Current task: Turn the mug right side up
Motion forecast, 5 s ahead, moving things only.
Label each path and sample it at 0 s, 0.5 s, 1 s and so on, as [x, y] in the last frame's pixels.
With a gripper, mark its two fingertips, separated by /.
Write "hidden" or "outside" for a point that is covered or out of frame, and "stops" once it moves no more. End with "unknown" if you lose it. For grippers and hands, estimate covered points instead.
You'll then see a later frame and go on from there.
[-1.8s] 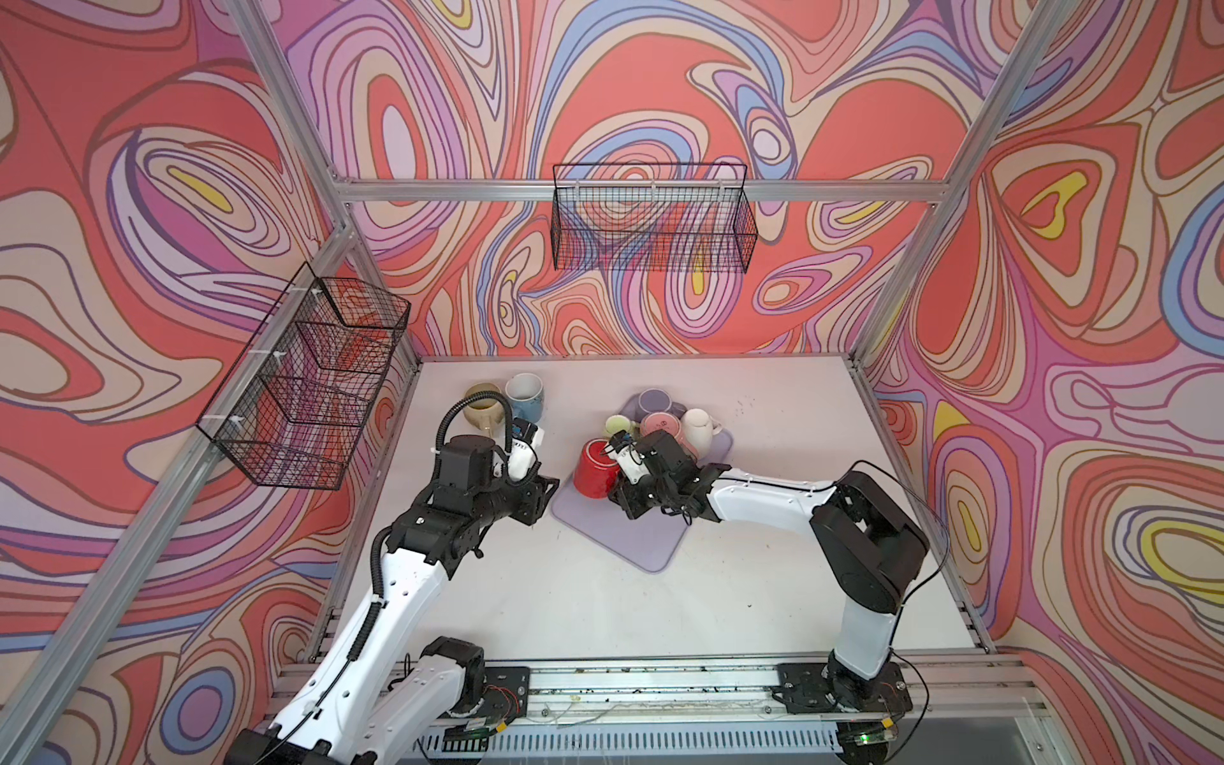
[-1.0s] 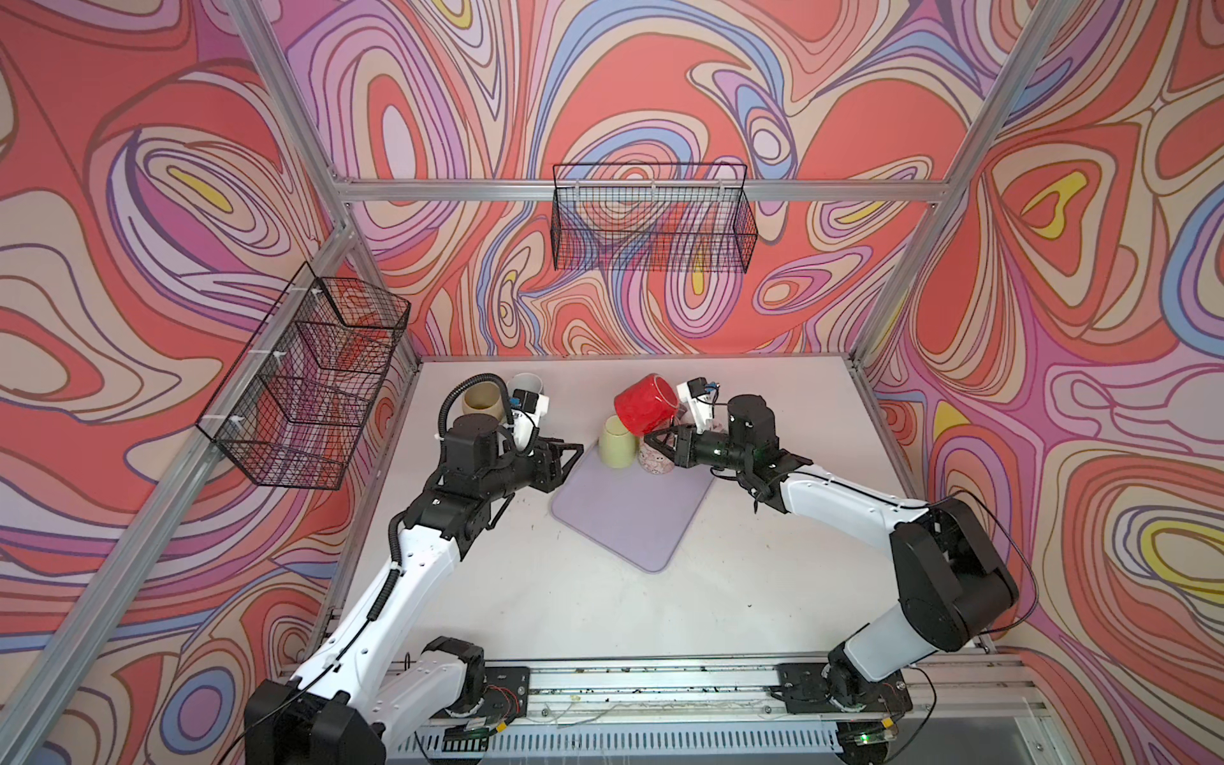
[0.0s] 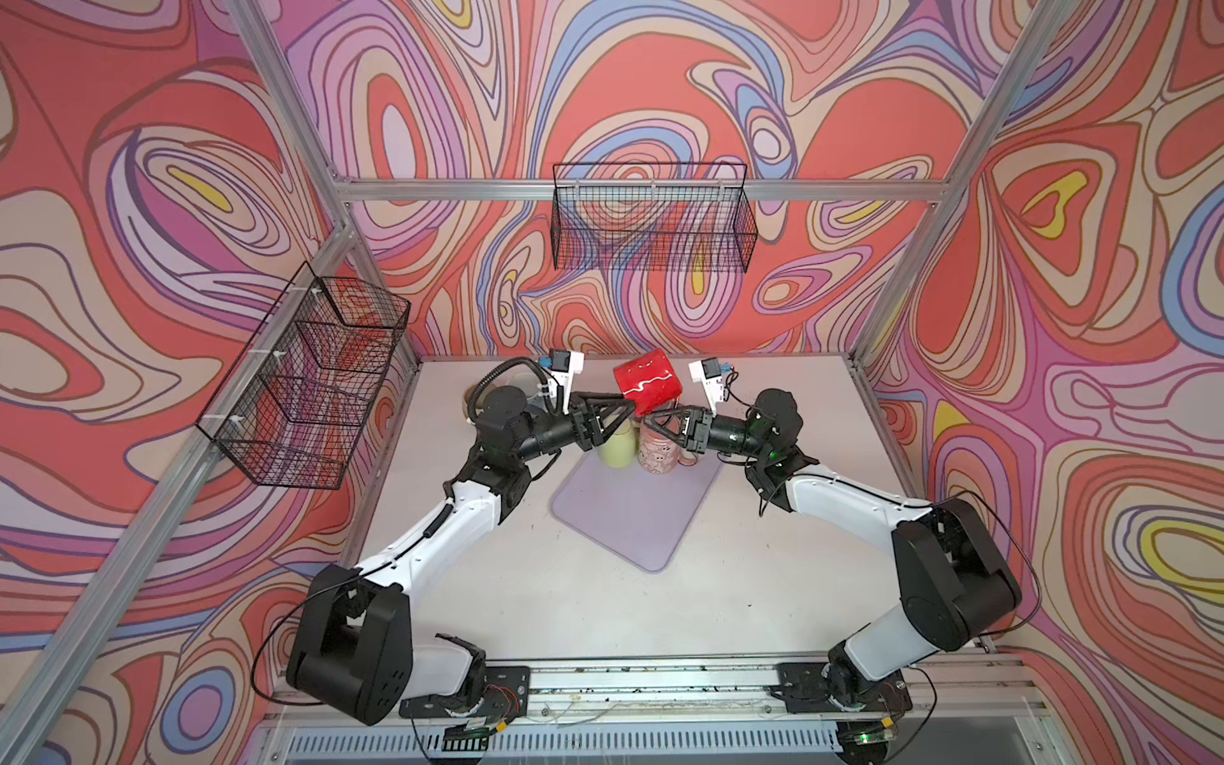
red mug: [648, 382] [642, 384] [639, 383] [637, 384] [619, 386] [595, 388] [555, 402] [539, 404] [548, 398] [560, 400] [563, 402]
robot's left gripper: [625, 400]/[635, 406] [641, 391]/[650, 397] [644, 389]/[648, 392] [648, 391]/[650, 392] [634, 390]/[635, 391] [608, 396]/[611, 396] [563, 392]/[566, 392] [556, 400]/[559, 401] [571, 389]/[574, 389] [579, 398]/[582, 399] [581, 405]/[584, 406]

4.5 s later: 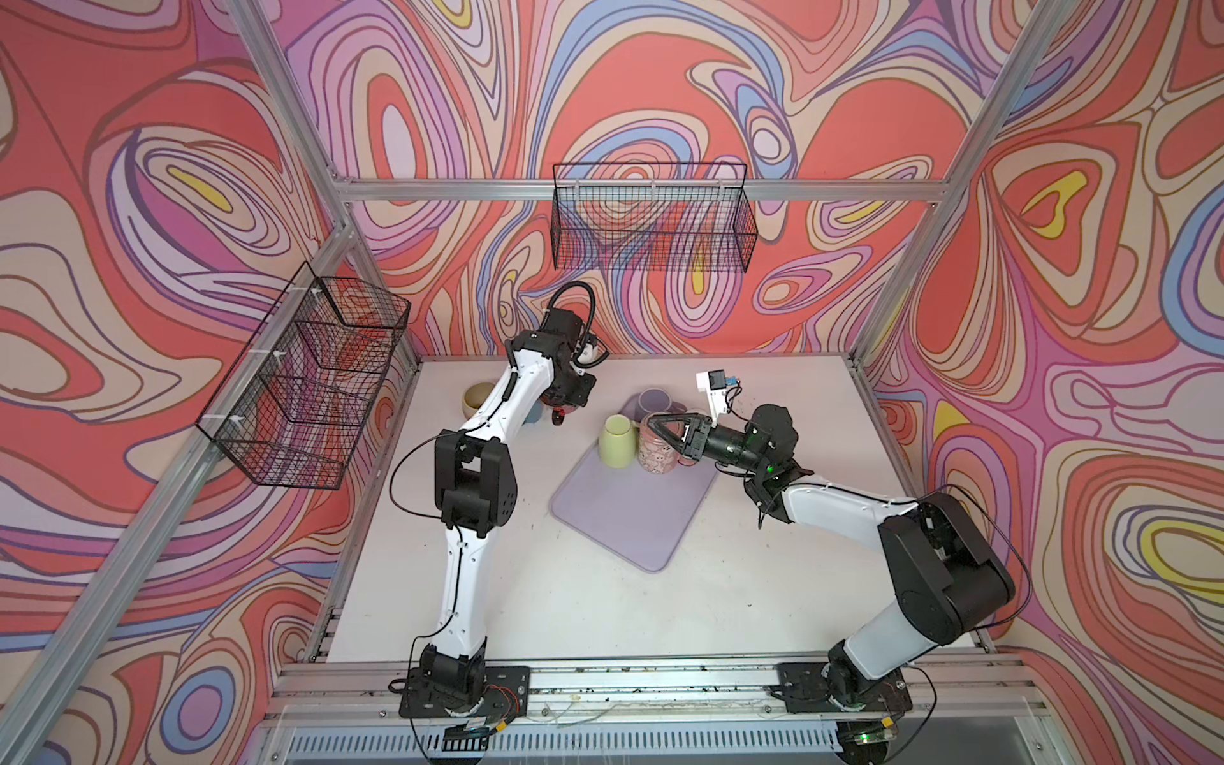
robot's left gripper: [579, 398]/[582, 399] [581, 405]/[584, 406] [582, 408]/[584, 409] [582, 412]/[584, 413] [580, 414]/[583, 415] [578, 410]/[585, 413] [577, 407]/[588, 411] [573, 369]/[592, 376] [555, 403]/[575, 412] [560, 416]/[580, 425] [560, 416]/[580, 424]
robot's right gripper: [649, 421]/[652, 419] [651, 421]/[654, 420] [652, 425]/[656, 424] [653, 425]/[657, 424] [653, 426]/[658, 424] [653, 426]/[658, 424] [656, 427]/[661, 426] [687, 418]/[696, 417] [698, 444]/[704, 444] [694, 447]/[700, 447] [662, 469]/[668, 469]

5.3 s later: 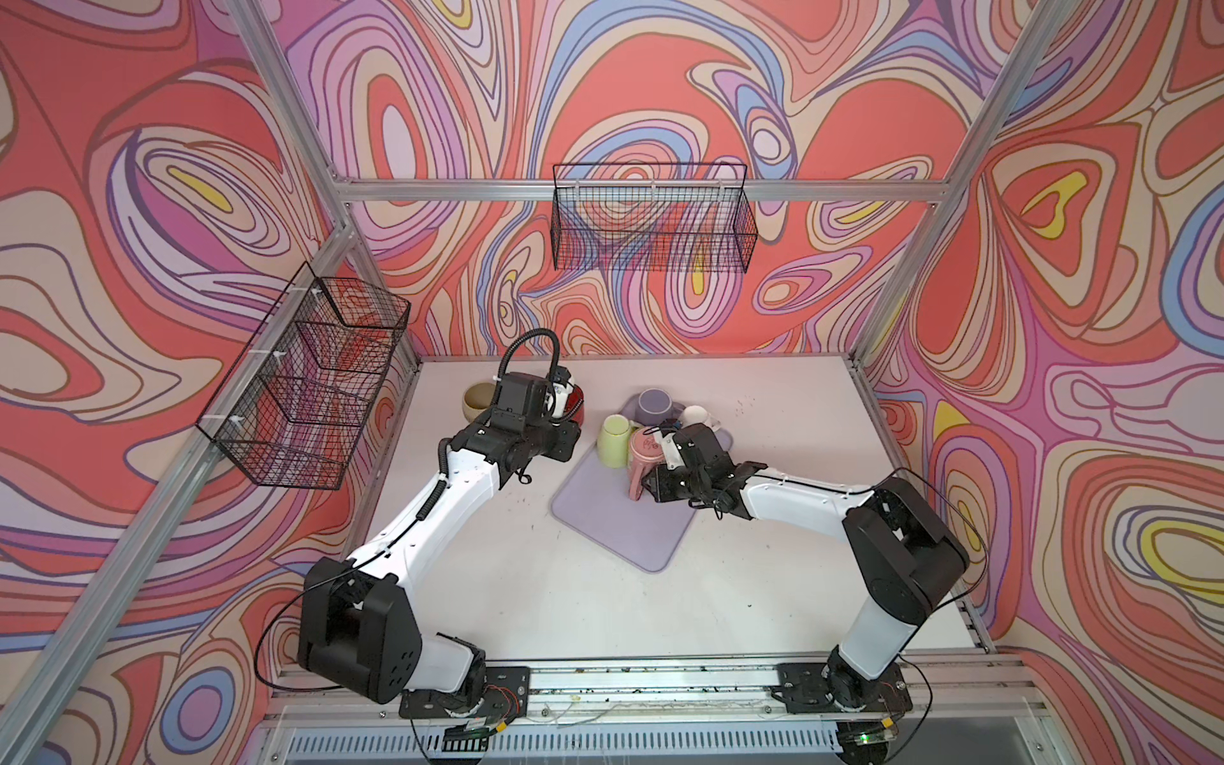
pink patterned mug: [648, 461] [648, 461] [649, 460] [650, 459] [650, 458] [650, 456] [653, 455] [655, 441] [656, 410] [656, 382] [656, 377]
robot's left gripper: [560, 427]/[580, 433] [595, 463]/[614, 471] [619, 483]/[641, 494] [626, 481]/[648, 492] [630, 479]/[642, 485] [631, 481]/[637, 484] [633, 474]/[639, 477] [636, 468]/[642, 471] [634, 428]/[640, 430] [641, 404]/[646, 406] [644, 402]/[650, 404]
robot's right gripper: [643, 482]/[649, 481] [682, 456]/[691, 455] [711, 441]/[724, 441] [716, 445]/[730, 445] [718, 444]/[731, 445] [719, 444]/[732, 445] [725, 449]/[736, 451] [724, 446]/[735, 448] [717, 446]/[726, 449] [699, 425]/[701, 427] [691, 407]/[688, 405]

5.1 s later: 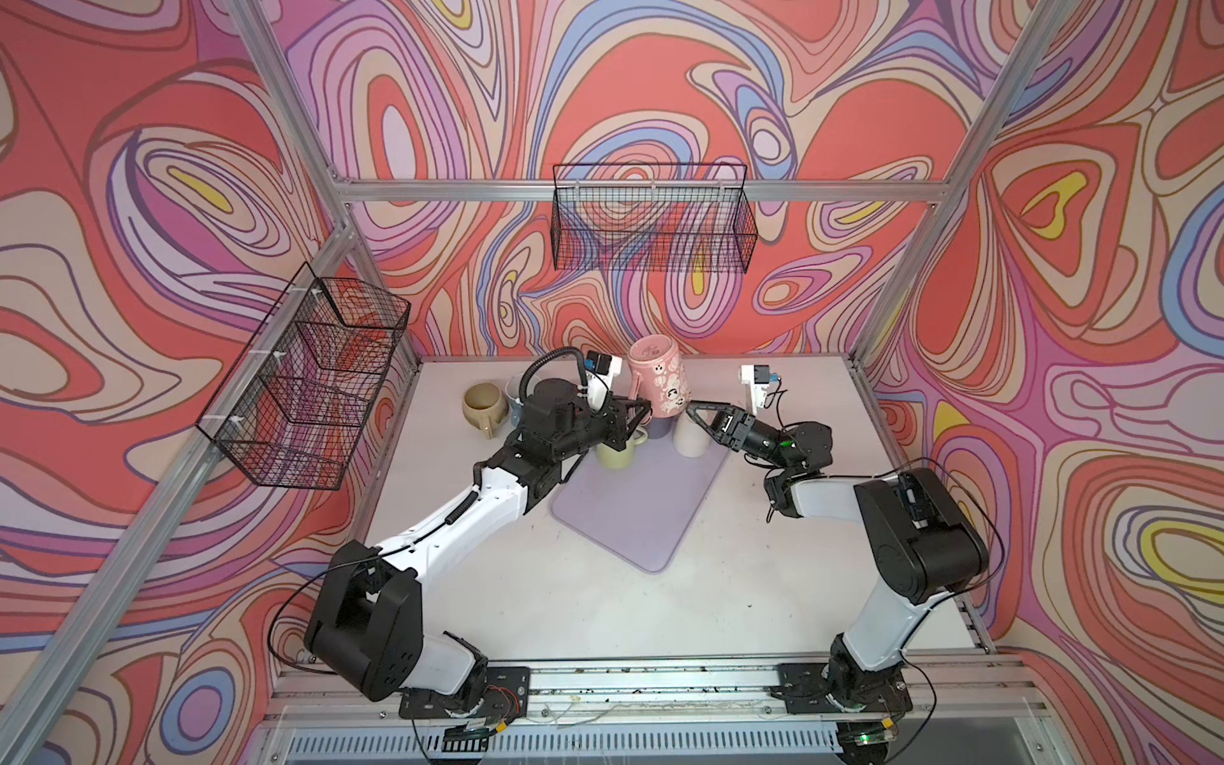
pink patterned mug: [656, 377] [658, 369] [659, 364] [662, 361] [663, 363] [660, 369] [650, 385] [644, 397] [646, 410] [651, 412] [688, 407]
robot's left gripper: [644, 402]/[650, 404] [645, 396]/[650, 398] [645, 394]/[651, 396] [650, 393]/[655, 394] [654, 396]/[658, 396] [650, 401]/[655, 400] [642, 415]/[650, 413] [629, 426]/[641, 425] [622, 434]/[640, 433] [606, 429]/[627, 430] [589, 413]/[613, 417]
robot's right gripper: [688, 407]/[685, 404] [674, 399]/[671, 395] [670, 394]/[667, 391] [669, 386]/[667, 385] [671, 382]/[671, 381] [667, 383]/[666, 382] [659, 391]/[658, 391] [650, 399]/[649, 399] [651, 408]/[651, 408] [654, 406]/[654, 406] [666, 392]/[667, 392]

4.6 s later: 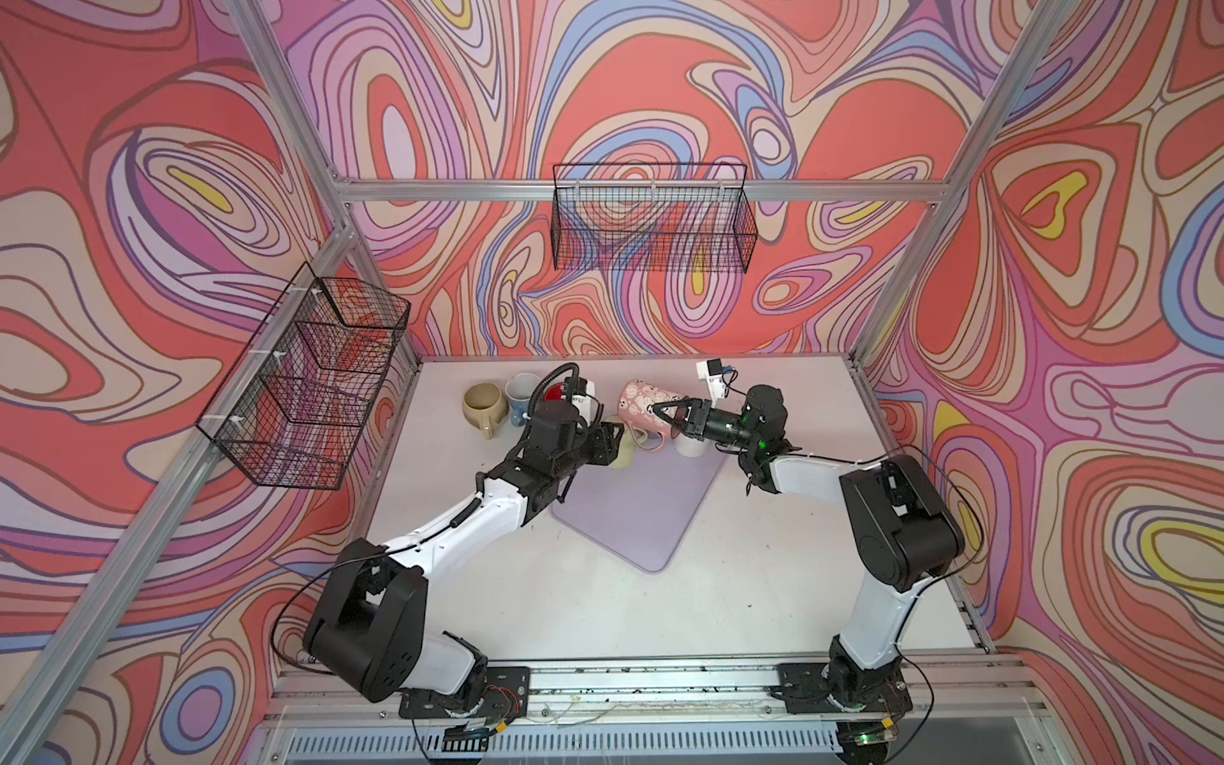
pink patterned mug: [652, 411] [697, 406] [742, 402] [784, 395] [797, 392] [793, 395] stops
robot's left gripper: [602, 426]/[623, 427] [587, 412]/[610, 417] [575, 425]/[598, 436] [574, 441]/[596, 453] stops
robot's right gripper: [654, 407]/[655, 407] [671, 389]/[672, 389] [735, 384]/[737, 384] [770, 388]/[772, 388] [786, 391]/[788, 391] [779, 393]/[781, 393] [776, 394]/[778, 394] [775, 392]/[779, 392] [774, 385]/[782, 386] [775, 374]/[789, 374] [764, 367]/[780, 366]

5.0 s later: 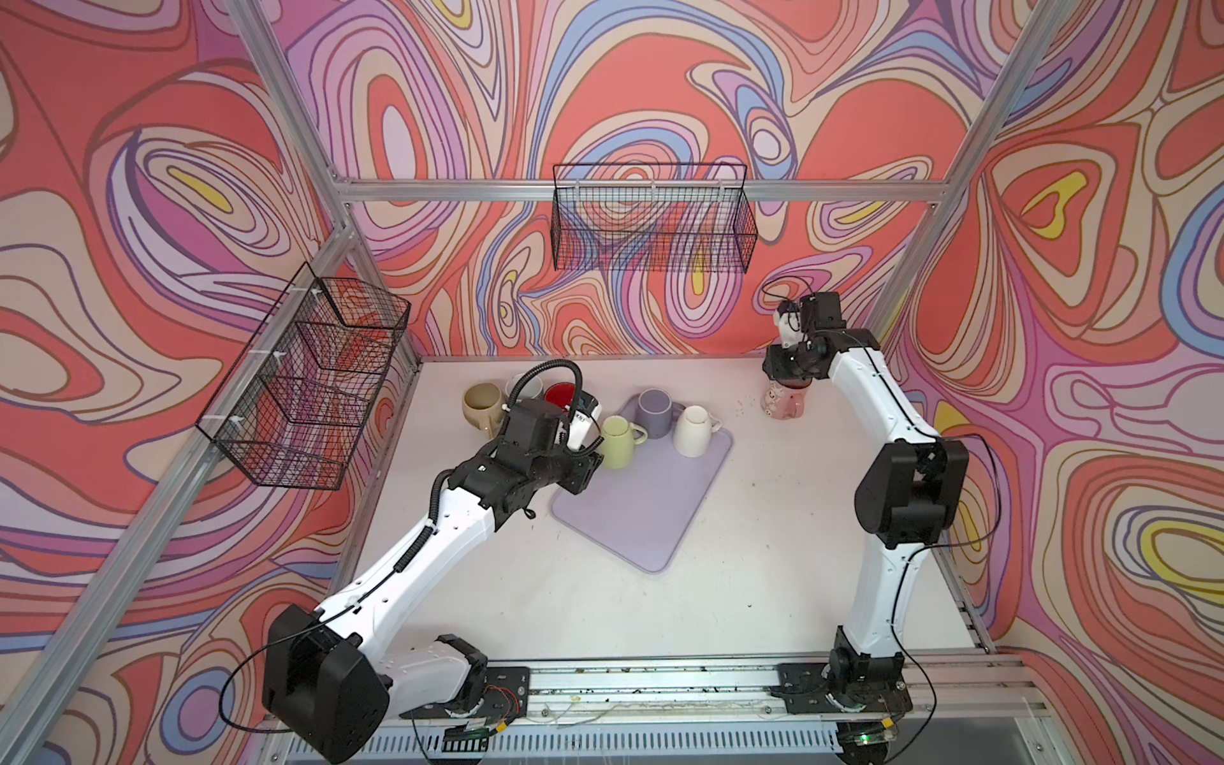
white mug: [696, 430] [696, 430] [692, 433] [686, 437] [682, 438] [675, 444] [667, 451] [658, 457] stops
robot's left gripper: [582, 445]/[602, 458] [599, 445]/[617, 453] [627, 454]/[643, 462] [633, 451]/[649, 459] [636, 449]/[651, 457] [634, 454]/[648, 461] [635, 453]/[649, 460] [627, 461]/[646, 469] [628, 472]/[656, 480] [640, 476]/[668, 481] [639, 475]/[662, 479]
robot's right gripper: [764, 367]/[780, 366] [719, 392]/[729, 390] [710, 409]/[715, 409] [715, 431]/[716, 431] [713, 448]/[714, 447] [705, 422]/[706, 422] [689, 458]/[690, 458] [677, 472]/[678, 472] [707, 438]/[716, 439] [721, 437]/[730, 438] [726, 439]/[735, 440]

